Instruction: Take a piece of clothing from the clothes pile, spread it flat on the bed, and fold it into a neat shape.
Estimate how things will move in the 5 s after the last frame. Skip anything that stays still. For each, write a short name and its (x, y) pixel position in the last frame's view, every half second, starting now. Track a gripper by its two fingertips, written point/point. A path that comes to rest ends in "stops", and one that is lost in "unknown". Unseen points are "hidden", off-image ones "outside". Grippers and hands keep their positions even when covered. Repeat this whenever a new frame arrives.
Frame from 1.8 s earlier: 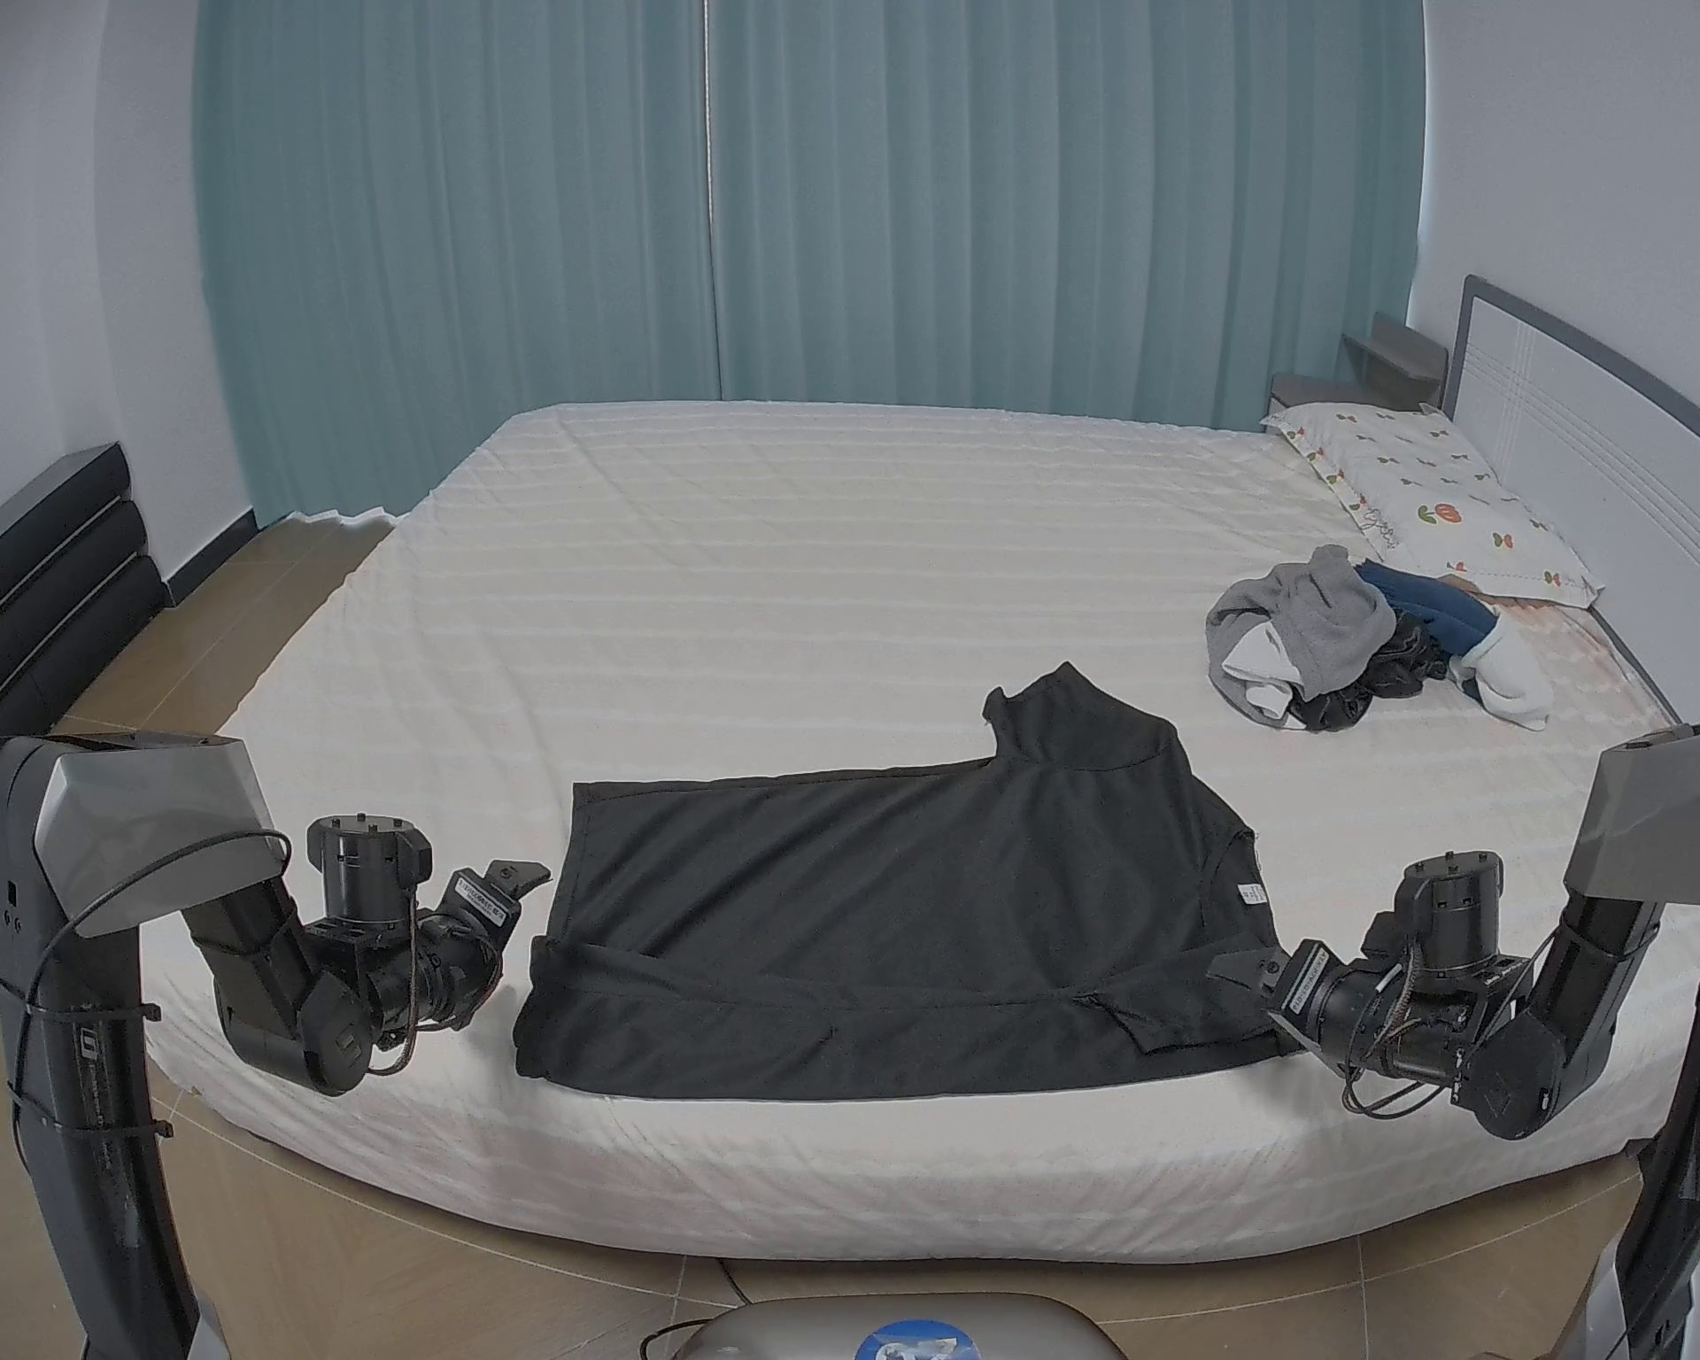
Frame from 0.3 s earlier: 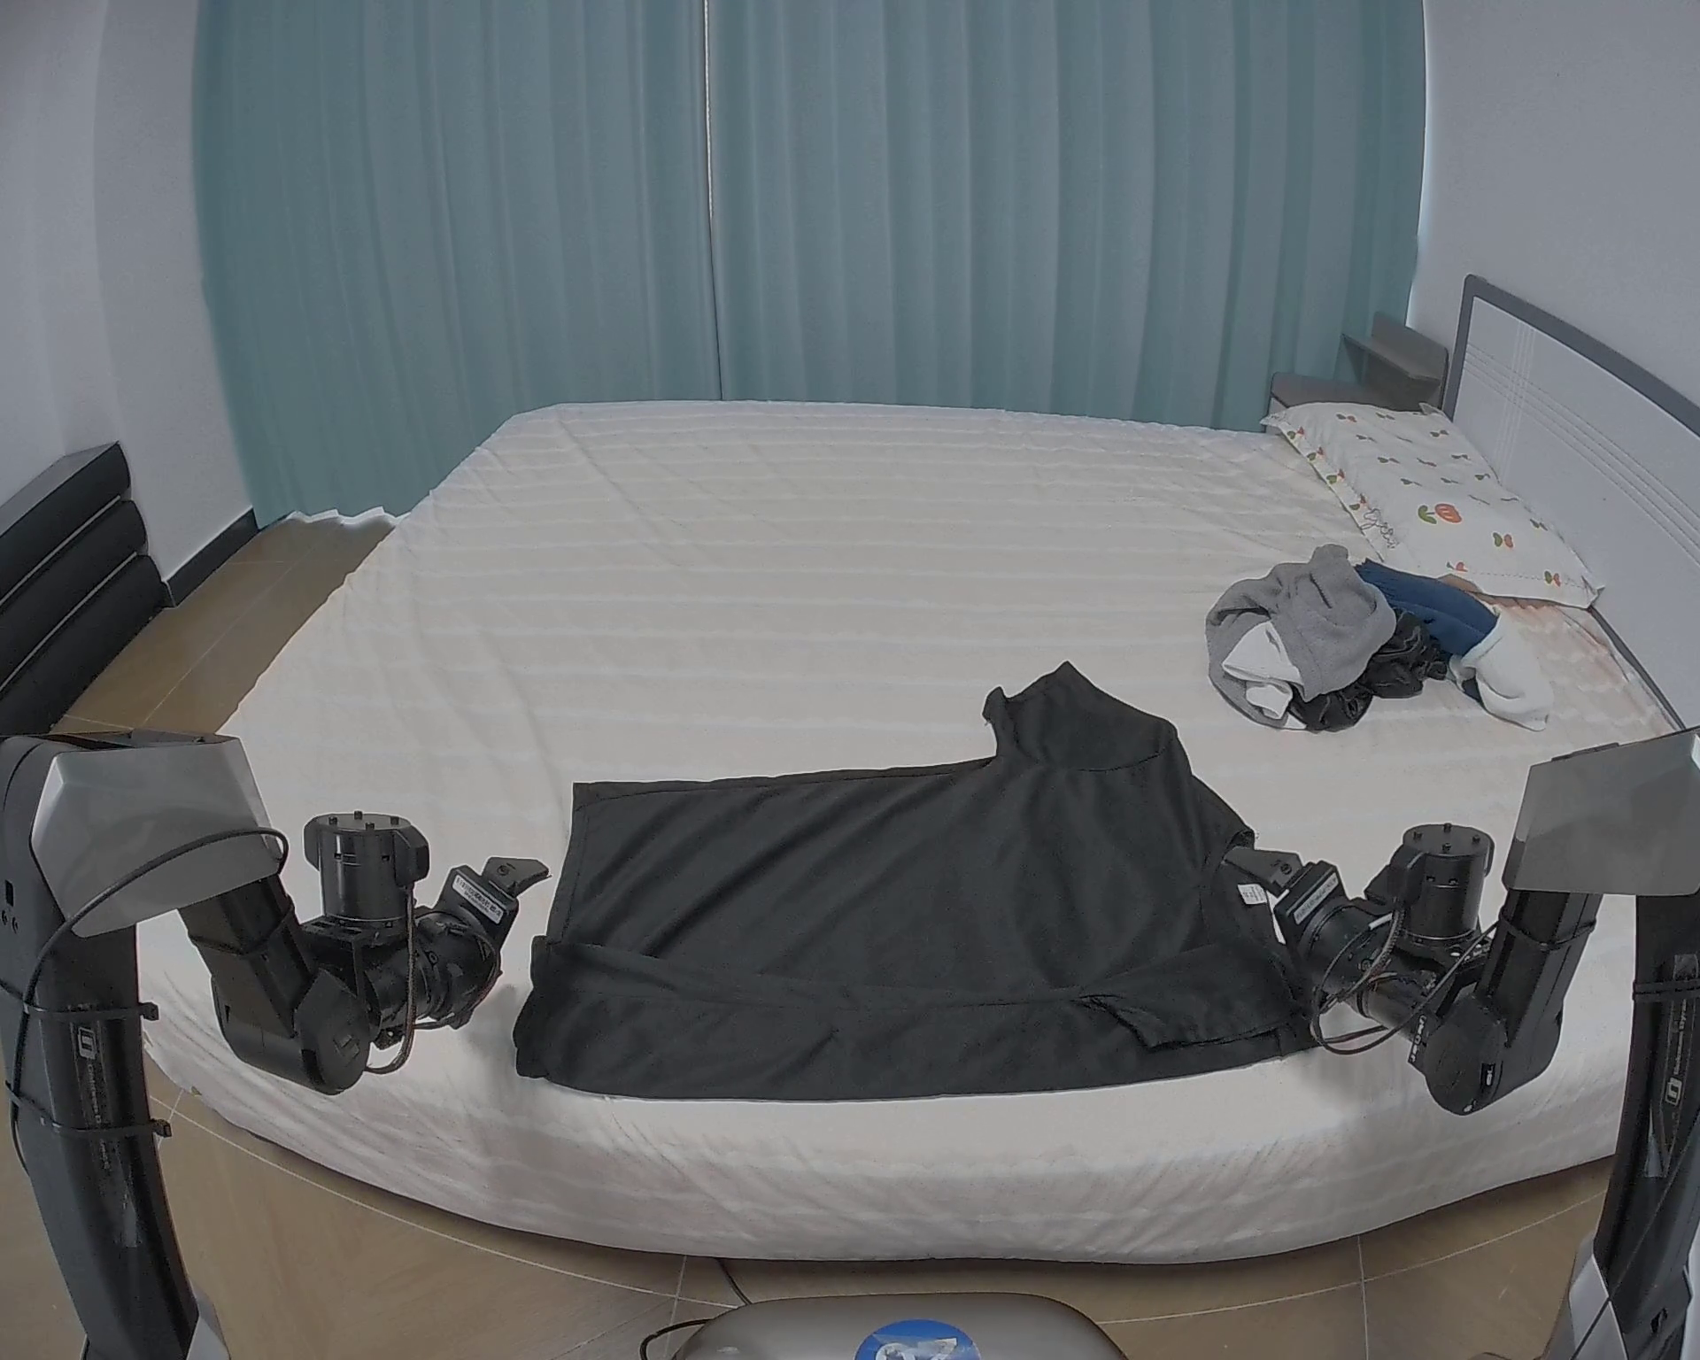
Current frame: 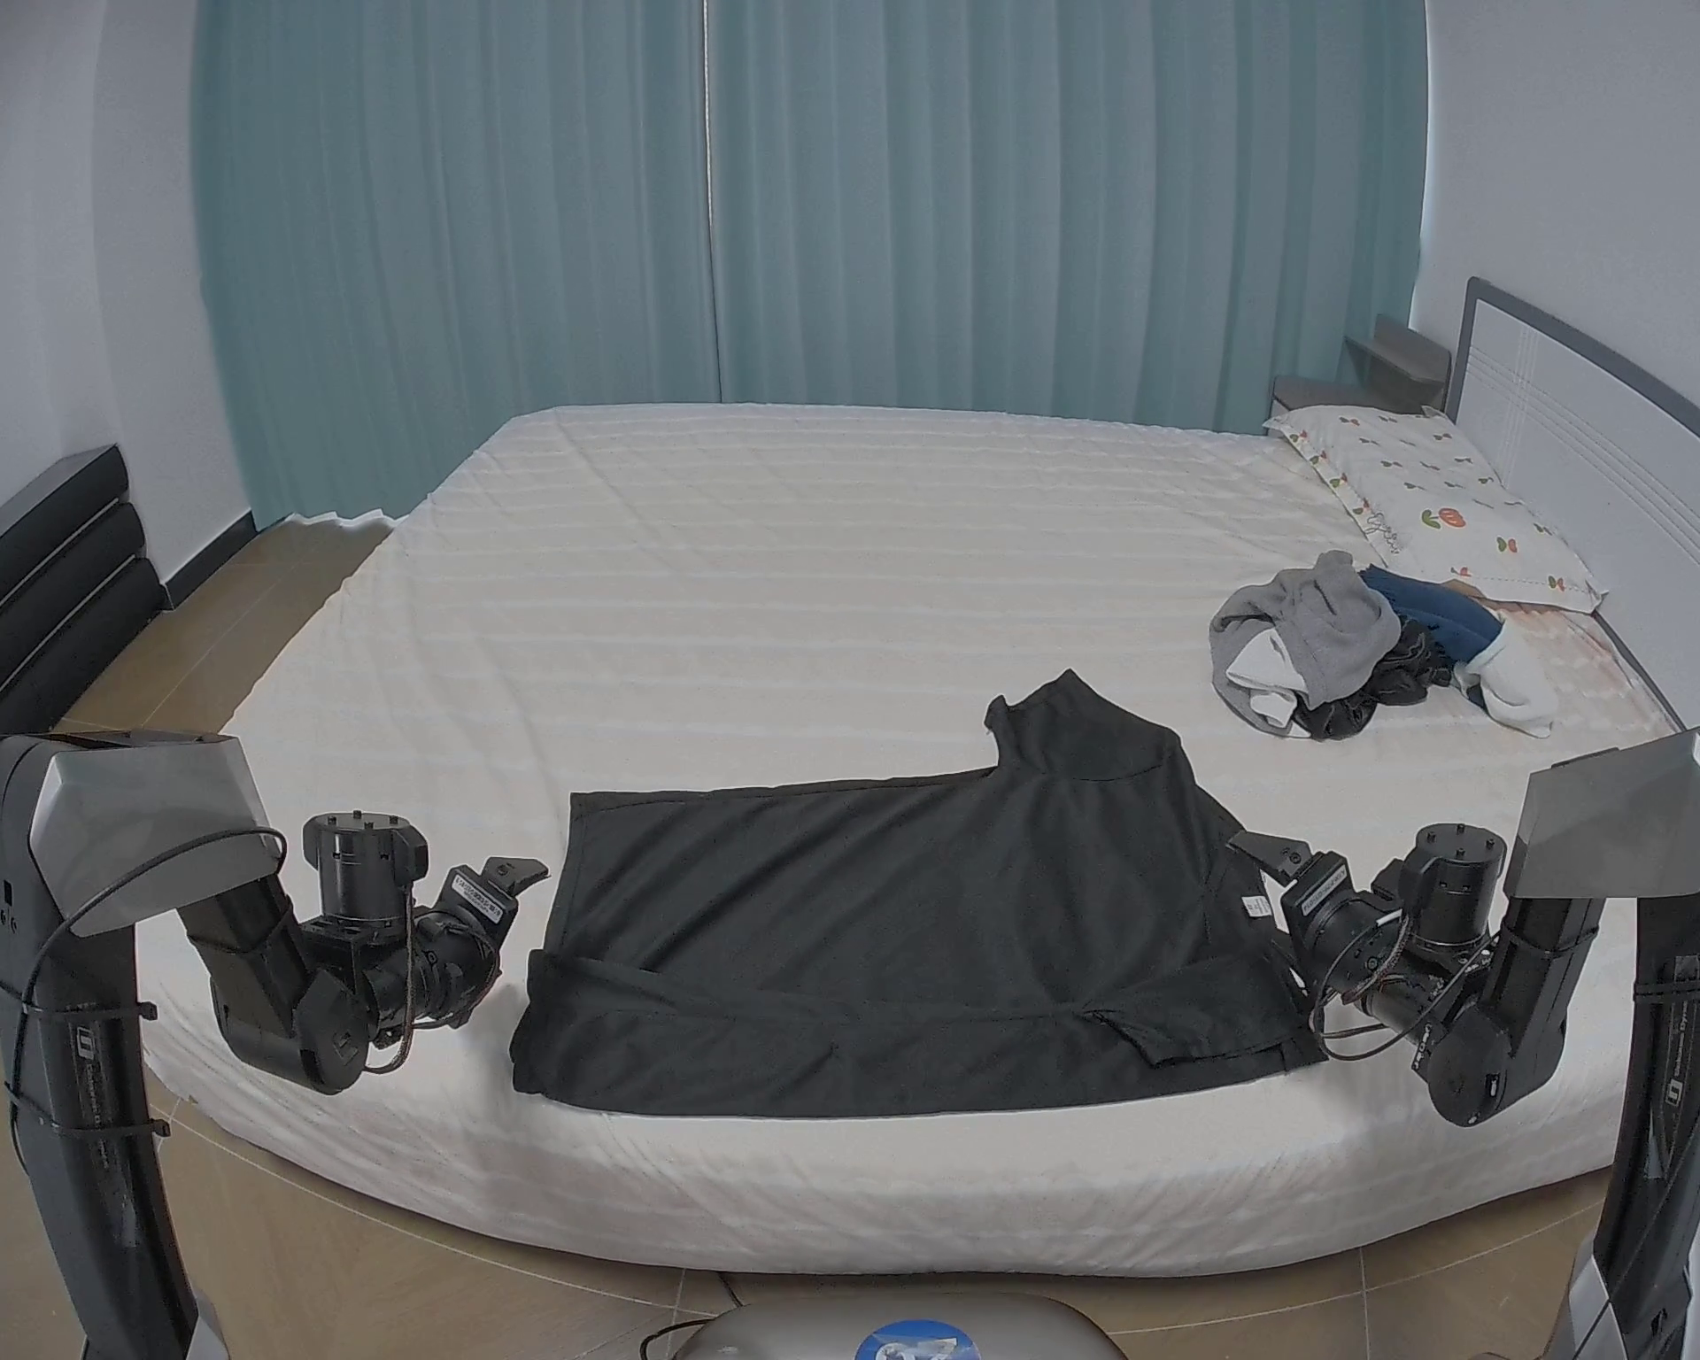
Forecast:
black T-shirt: (935, 927) (940, 964) stops
robot's left gripper: (494, 965)/(539, 869) (483, 961)/(536, 869) (500, 1007)/(573, 934) (517, 1035)/(598, 971) (533, 993)/(537, 989) (505, 978)/(509, 975) (498, 1018)/(503, 1015) (491, 1054)/(497, 1051) (505, 1003)/(510, 999) (502, 995)/(506, 991) (506, 1009)/(510, 1005)
robot's right gripper: (1242, 831)/(1272, 920) (1229, 866)/(1260, 952) (1221, 886)/(1252, 971) (1219, 890)/(1250, 974) (1219, 889)/(1251, 974) (1219, 890)/(1251, 974) (1219, 890)/(1250, 975) (1217, 892)/(1249, 977) (1215, 893)/(1247, 978) (1242, 882)/(1291, 945) (1237, 939)/(1290, 988)

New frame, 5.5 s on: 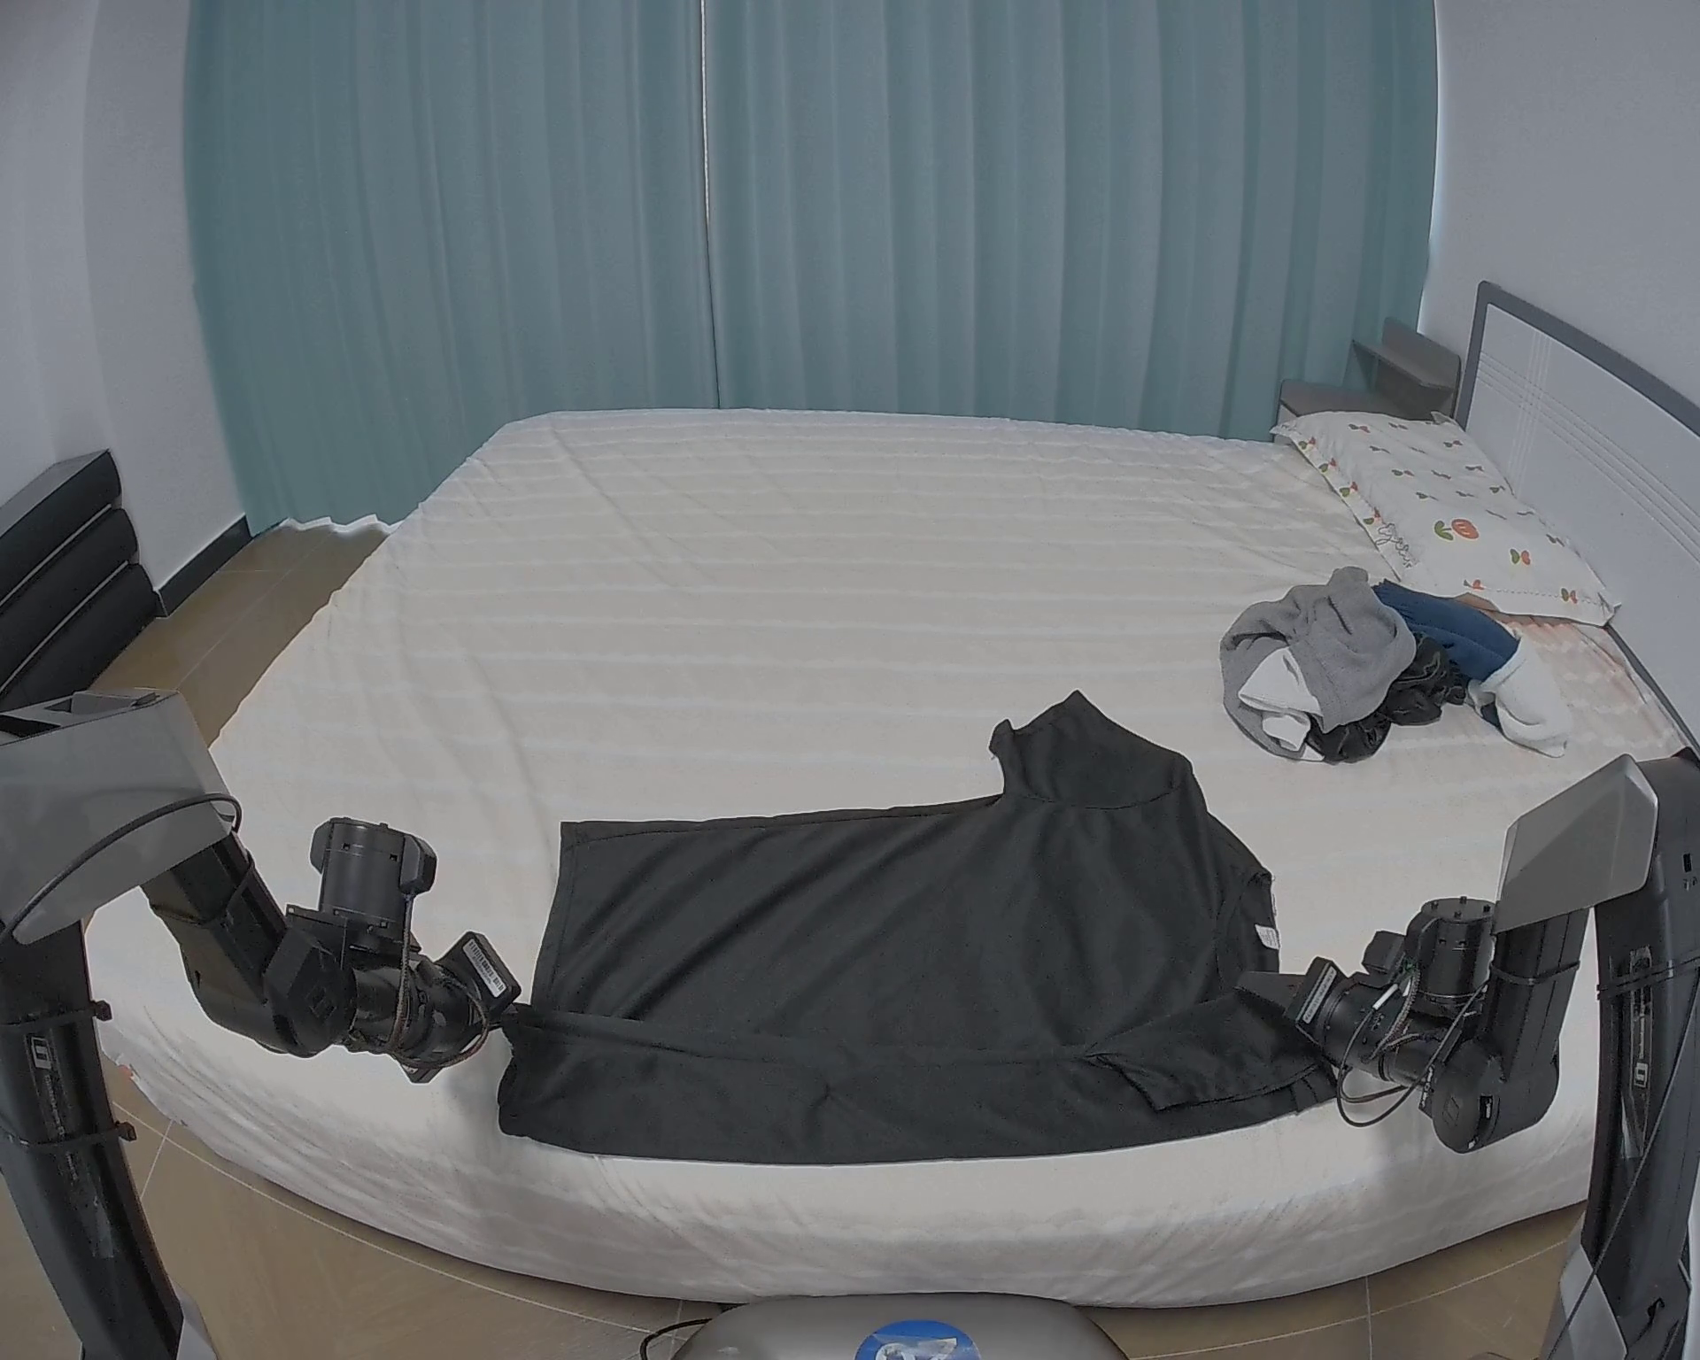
black T-shirt: (940, 964) (939, 961) (938, 958) (938, 956) (938, 954) (938, 962) (938, 979) (938, 987) (927, 999) (914, 1012) (908, 1018)
robot's left gripper: (507, 1013)/(512, 1009) (503, 1012)/(508, 1008) (493, 984)/(497, 980) (508, 968)/(512, 964) (497, 992)/(529, 951) (481, 1019)/(544, 931) (480, 1018)/(544, 930) (480, 1004)/(542, 916) (482, 1007)/(545, 919) (474, 985)/(535, 895) (468, 952)/(526, 860)
robot's right gripper: (1247, 968)/(1273, 991) (1287, 957)/(1290, 960) (1324, 927)/(1326, 931) (1302, 947)/(1305, 950) (1280, 926)/(1310, 970) (1303, 874)/(1319, 961) stops

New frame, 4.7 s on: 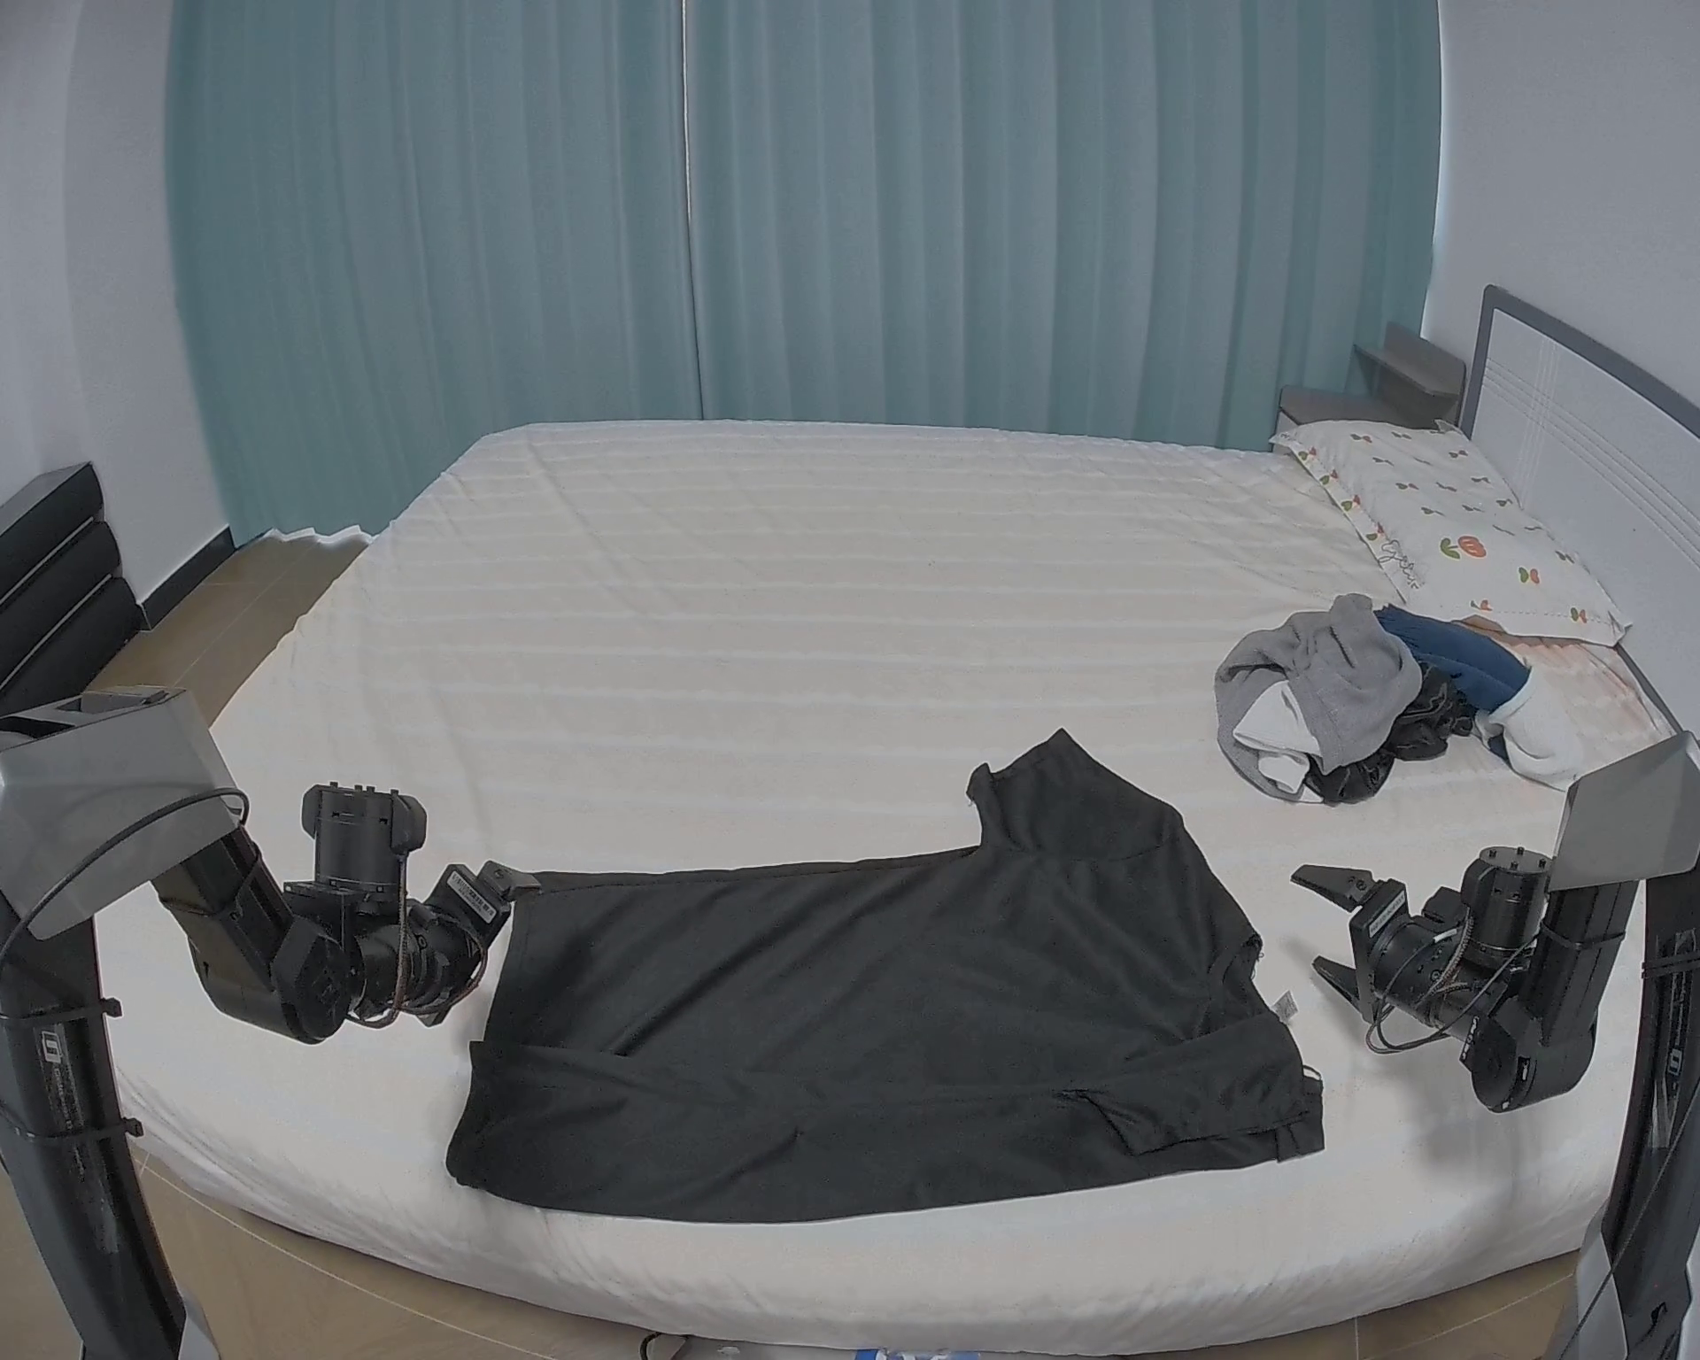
robot's left gripper: (472, 978)/(532, 887) (476, 922)/(533, 830) (498, 873)/(568, 800) (502, 902)/(579, 839) (510, 905)/(579, 854) (535, 878)/(540, 874) (503, 853)/(506, 848) (502, 856)/(506, 851) (503, 866)/(507, 861) stops
robot's right gripper: (1303, 865)/(1321, 951) (1303, 867)/(1321, 952) (1300, 869)/(1318, 954) (1290, 875)/(1312, 957) (1289, 875)/(1312, 957) (1289, 873)/(1312, 955) (1248, 835)/(1284, 906) (1174, 782)/(1236, 836) (1126, 768)/(1197, 816) (1163, 797)/(1169, 802) (1185, 762)/(1188, 765)

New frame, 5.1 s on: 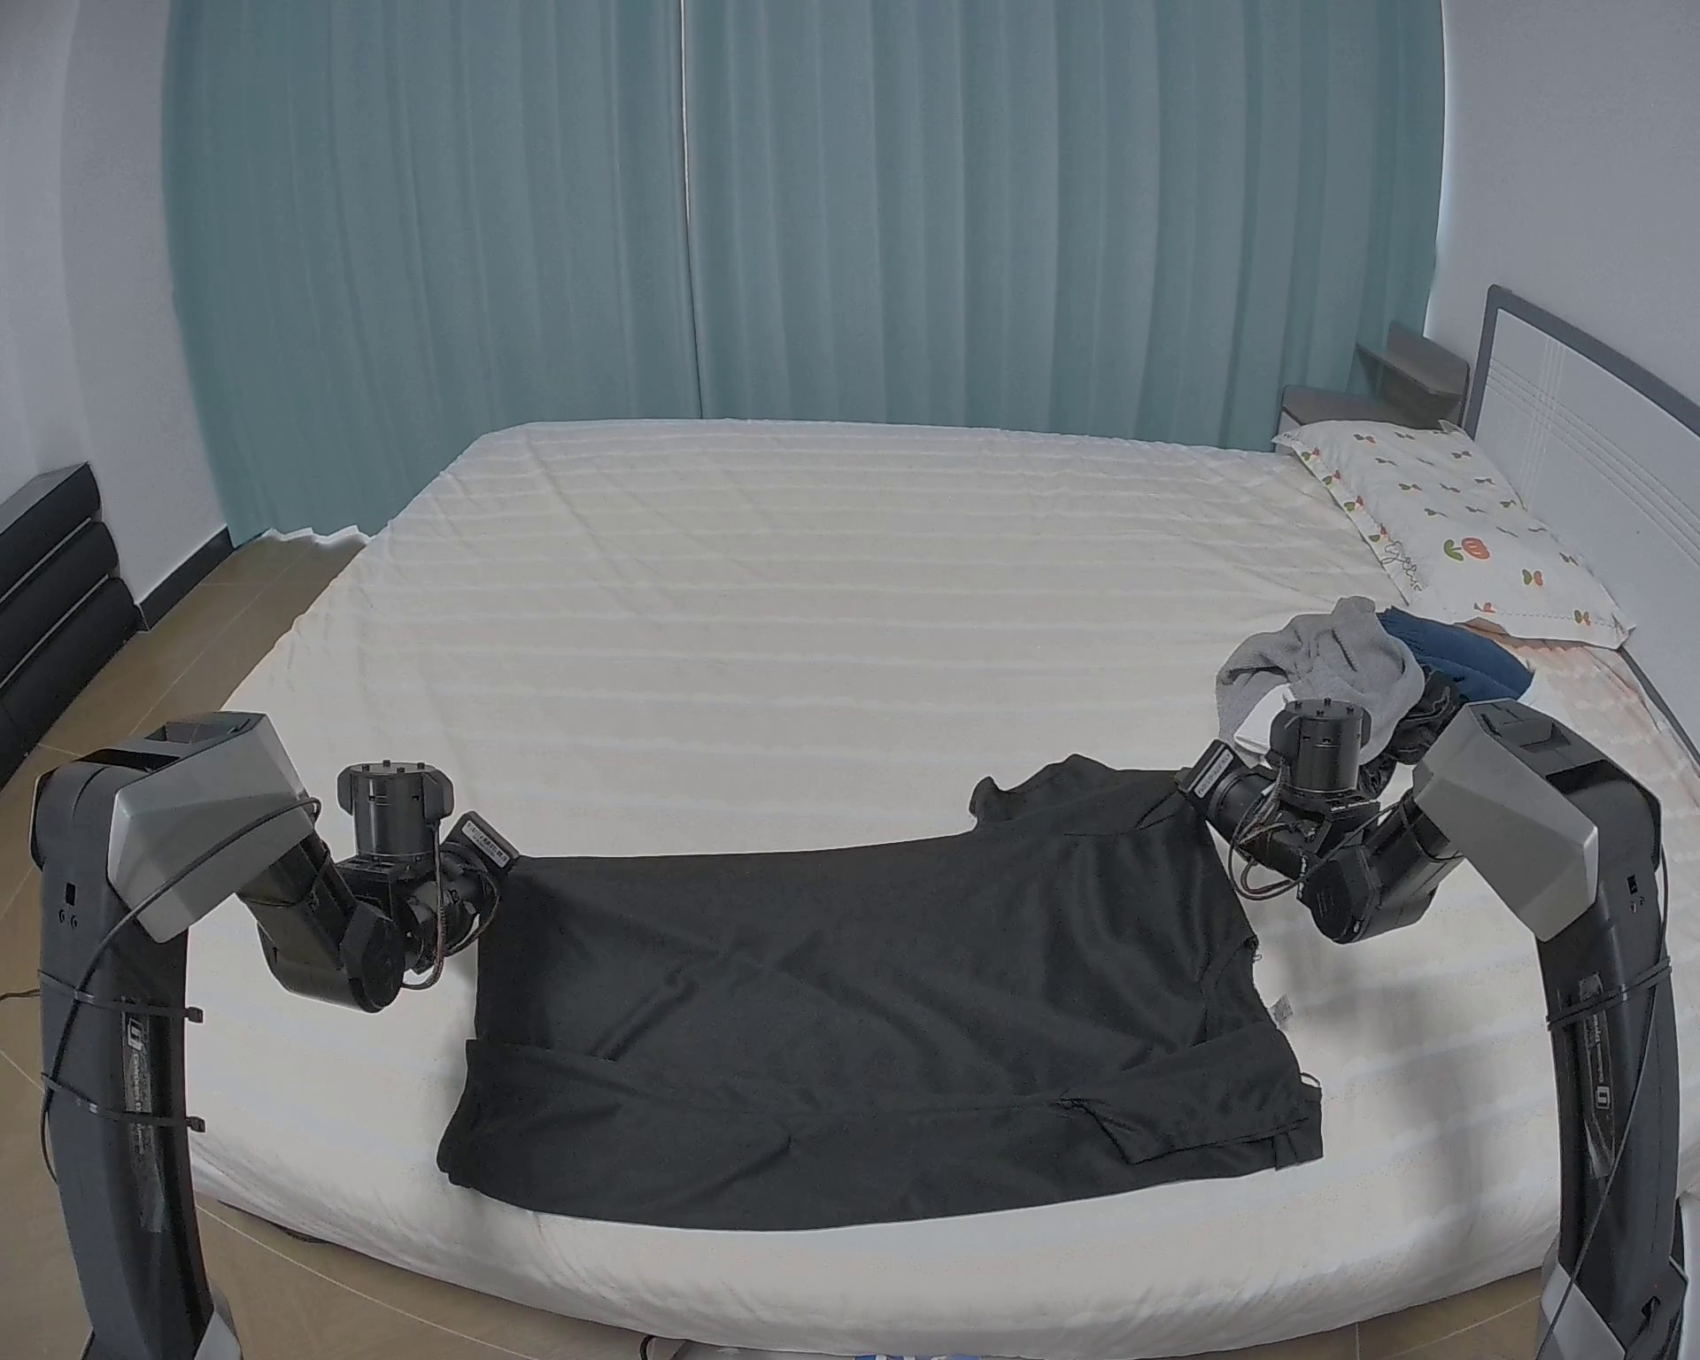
black T-shirt: (892, 1009) (885, 1001) (879, 1017) (881, 1009) (880, 1020) (874, 1060) (878, 1075) stops
robot's left gripper: (488, 862)/(491, 857) (477, 849)/(480, 844) (471, 842)/(475, 837) (473, 839)/(477, 835) (475, 849)/(479, 844) (468, 903)/(474, 900) (468, 979)/(474, 979) (473, 1020)/(479, 1020) (448, 1030)/(528, 1035) (412, 1006)/(520, 1011) (402, 998)/(508, 988)
robot's right gripper: (1190, 765)/(1194, 768) (1229, 754)/(1232, 757) (1226, 791)/(1229, 795) (1255, 752)/(1257, 756) (1250, 786)/(1252, 790) (1268, 868)/(1270, 871) (1270, 960)/(1273, 961) (1267, 986)/(1270, 988) (1242, 972)/(1292, 995) (1255, 905)/(1305, 948) (1253, 906)/(1303, 949)

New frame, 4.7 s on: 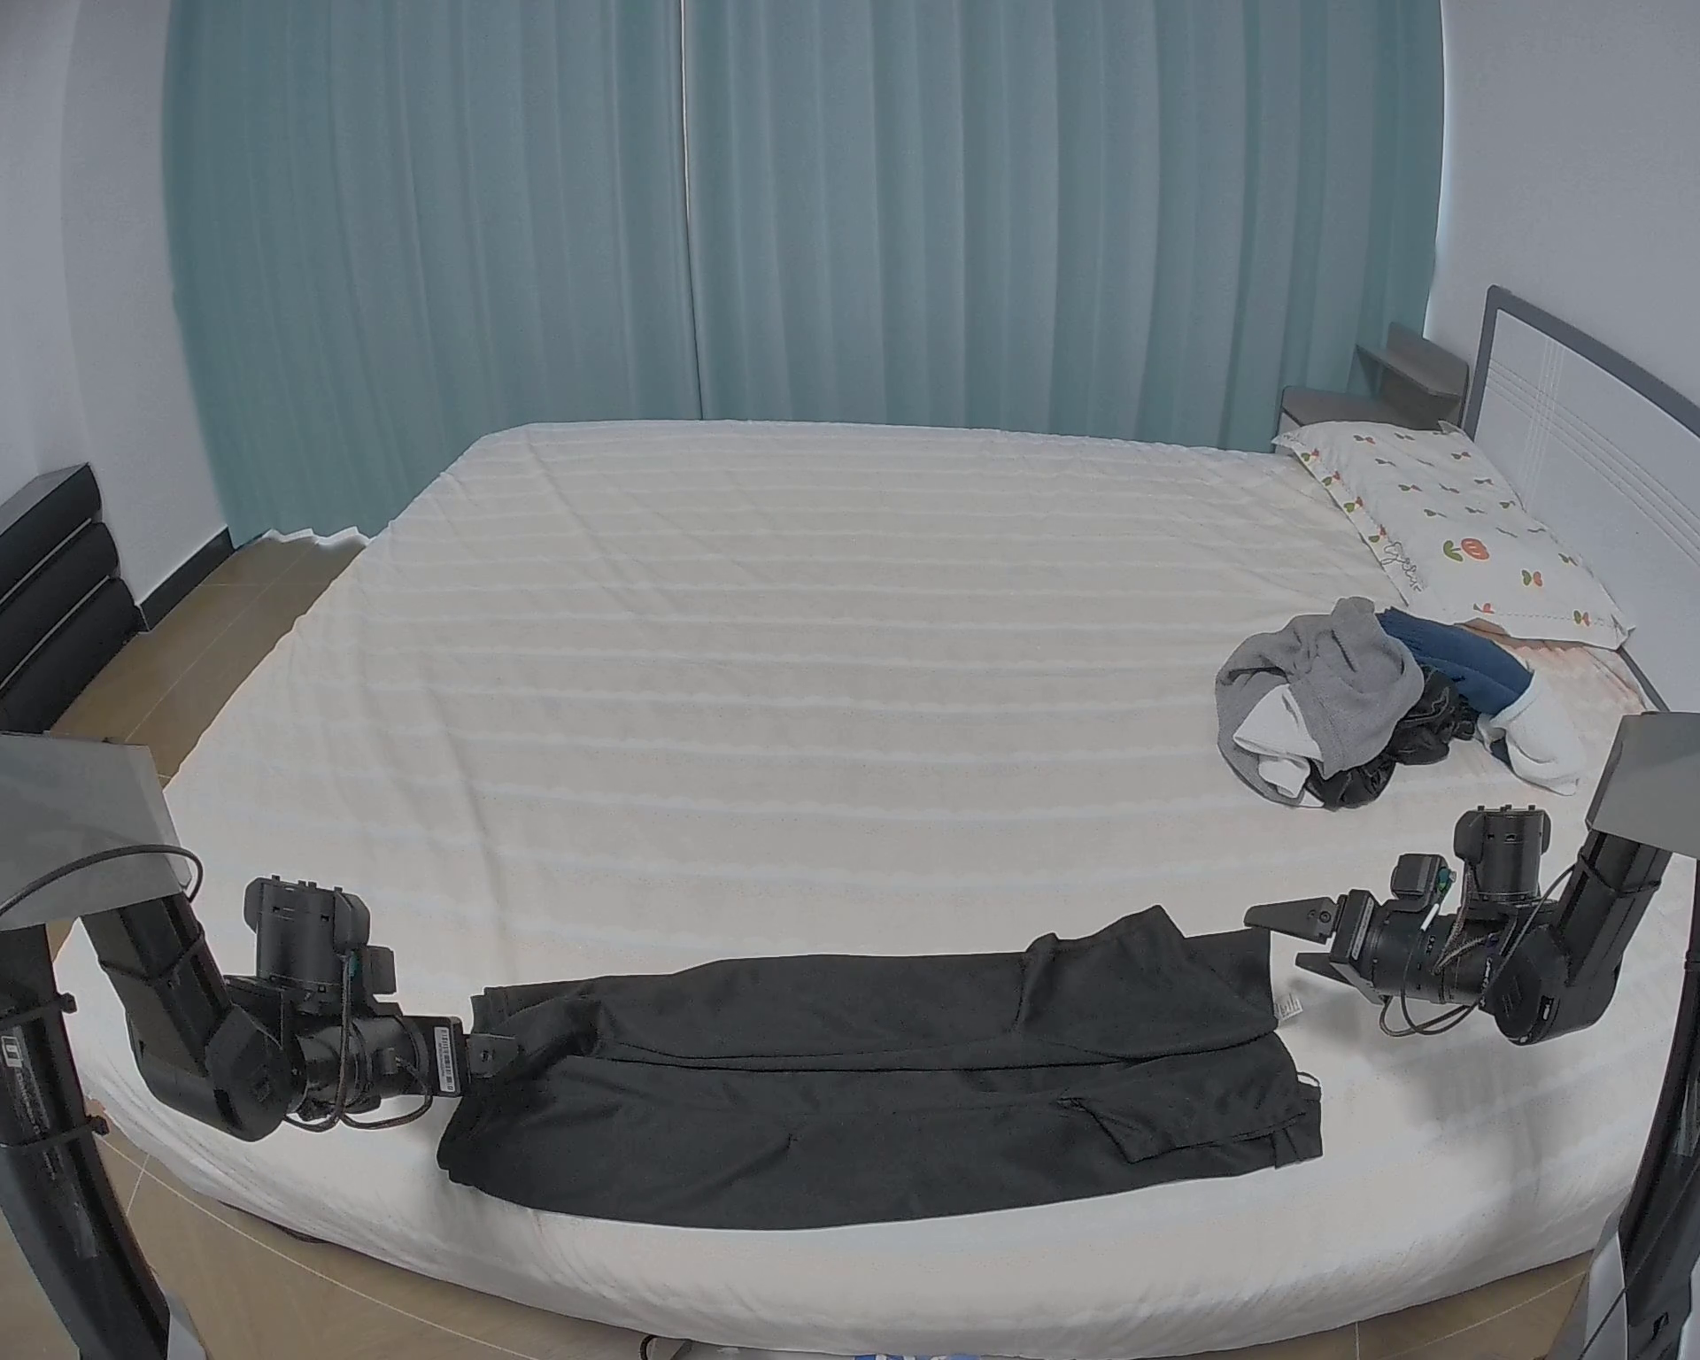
robot's left gripper: (400, 1037)/(508, 1042) (430, 996)/(532, 969) (481, 1020)/(556, 995) (484, 1035)/(490, 1033) (495, 1023)/(503, 1015) (504, 1077)/(568, 978) (495, 1117)/(573, 1025) (488, 1103)/(558, 1007) (512, 1062)/(525, 1044) (476, 1002)/(479, 997) (456, 979)/(459, 974)
robot's right gripper: (1255, 904)/(1304, 947) (1252, 910)/(1301, 952) (1246, 915)/(1296, 958) (1229, 892)/(1288, 945) (1219, 920)/(1266, 1009) (1199, 939)/(1247, 1023) (1189, 974)/(1239, 1052) (1175, 994)/(1227, 1069) (1163, 1006)/(1217, 1077) (1156, 1004)/(1214, 1074) (1168, 1012)/(1229, 1087)

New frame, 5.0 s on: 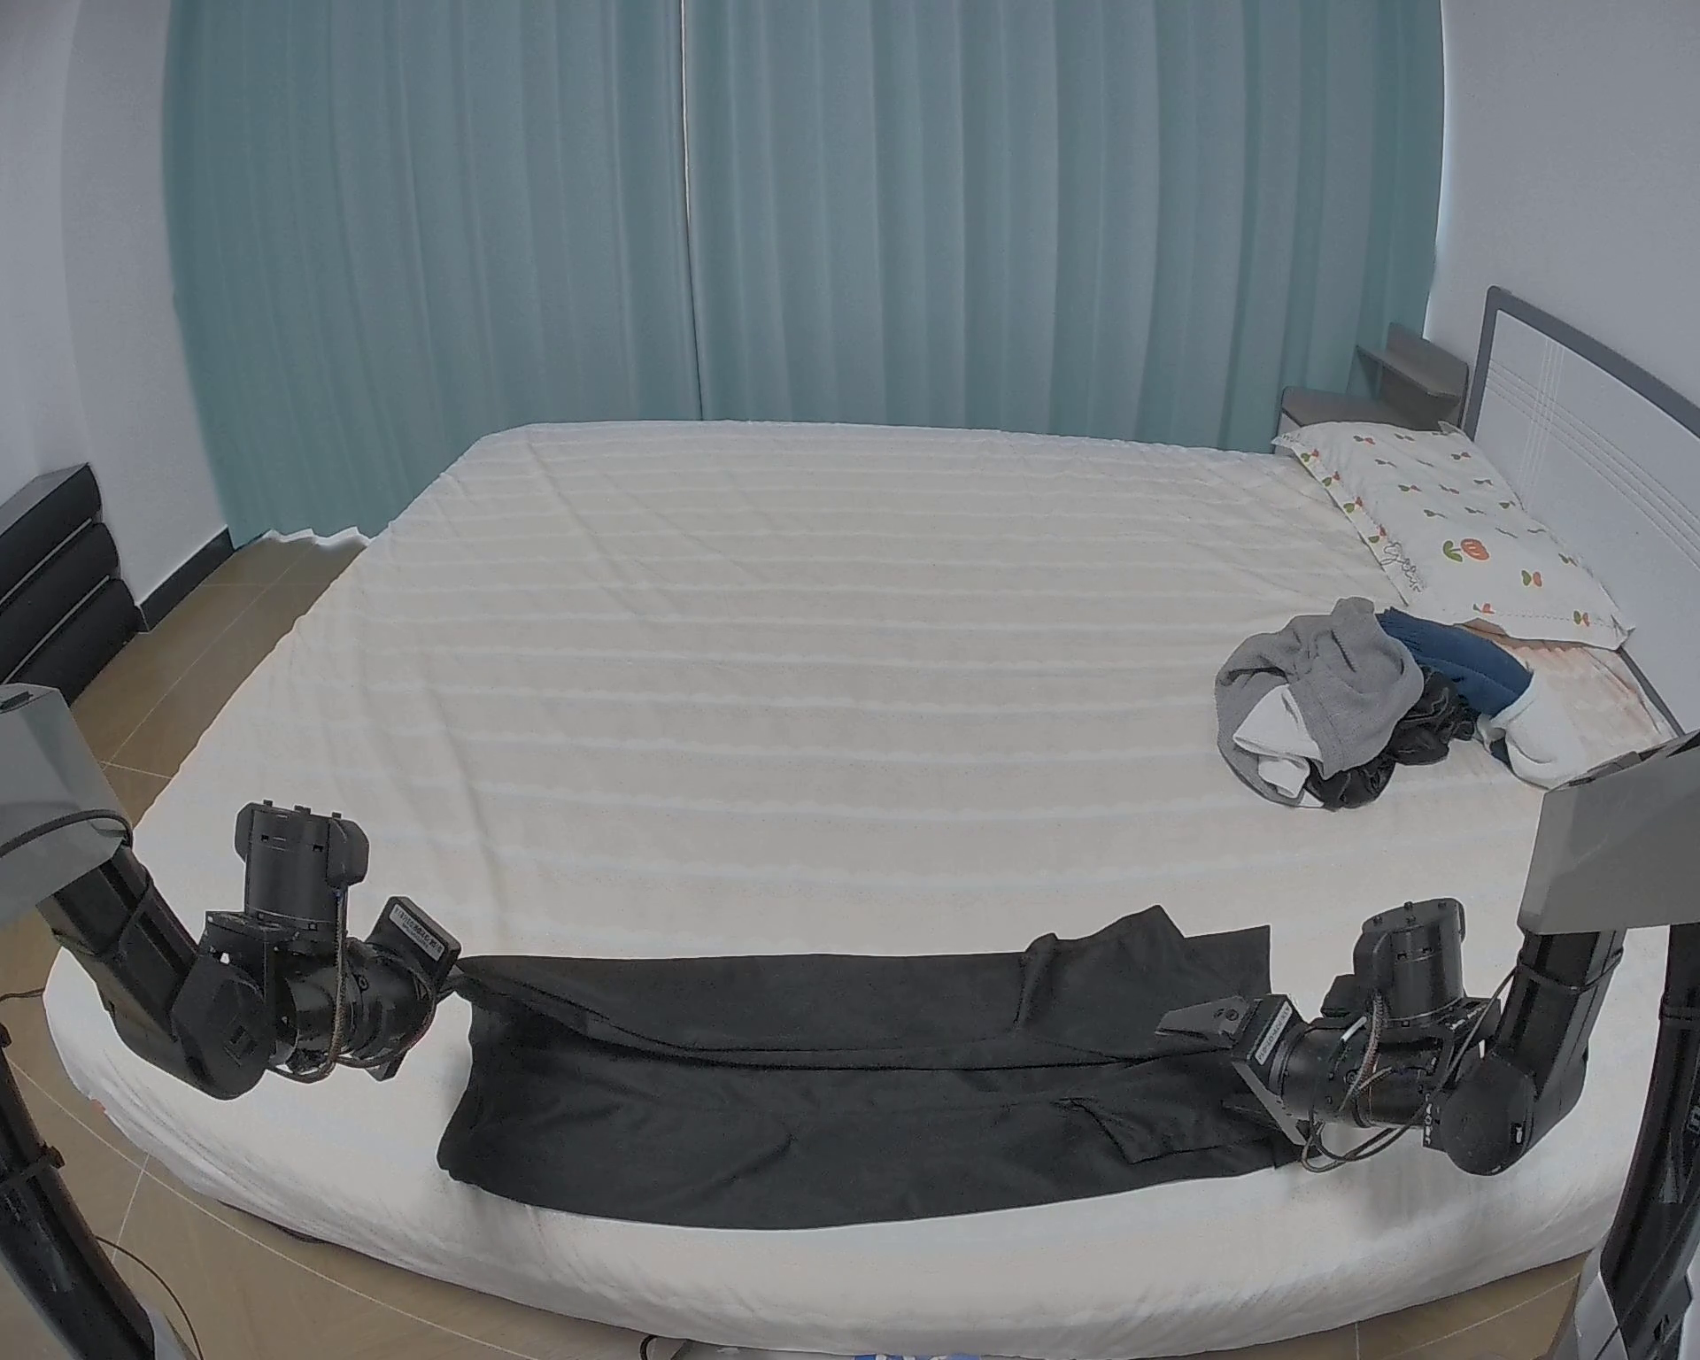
robot's right gripper: (1168, 1012)/(1229, 1087) (1180, 934)/(1233, 1025) (1194, 922)/(1253, 1013) (1147, 1038)/(1226, 1105) (1145, 1049)/(1222, 1112) (1188, 1088)/(1192, 1092) (1196, 1114)/(1200, 1117) (1147, 1095)/(1240, 1147) (1160, 973)/(1240, 1046) (1151, 955)/(1227, 1029) (1166, 951)/(1242, 1025)

